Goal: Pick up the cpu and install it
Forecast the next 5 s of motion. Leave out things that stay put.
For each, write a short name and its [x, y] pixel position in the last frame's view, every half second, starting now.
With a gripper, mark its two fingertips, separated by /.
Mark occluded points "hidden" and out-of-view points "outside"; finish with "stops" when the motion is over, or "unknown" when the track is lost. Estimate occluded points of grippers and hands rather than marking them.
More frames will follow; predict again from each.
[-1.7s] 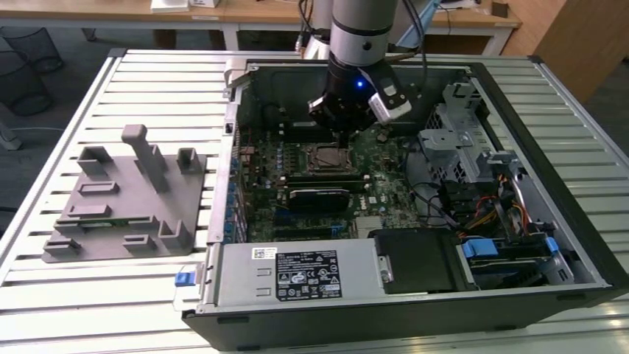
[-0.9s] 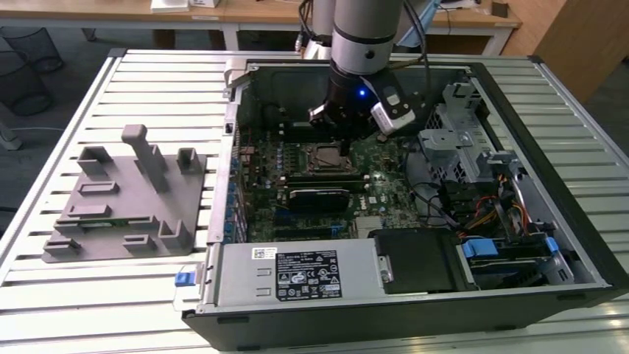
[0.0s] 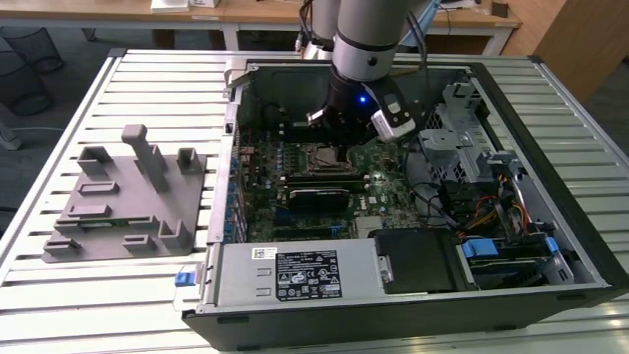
metal CPU socket lever: [346, 162] [341, 164] [337, 165] [333, 167] stops
gripper: [339, 163]/[339, 163] [334, 166]/[334, 166] [325, 168]/[325, 168] [324, 171]/[324, 171] [323, 174]/[322, 174] stops

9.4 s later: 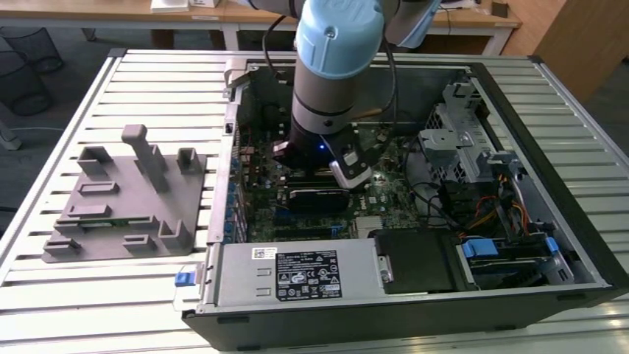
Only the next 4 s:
gripper: [308, 178]/[308, 178] [306, 178]/[306, 178] [306, 177]/[306, 177] [305, 176]/[304, 176] [303, 174]/[303, 174] [302, 171]/[302, 172] [302, 166]/[302, 166] [302, 161]/[302, 161] [302, 160]/[302, 160]

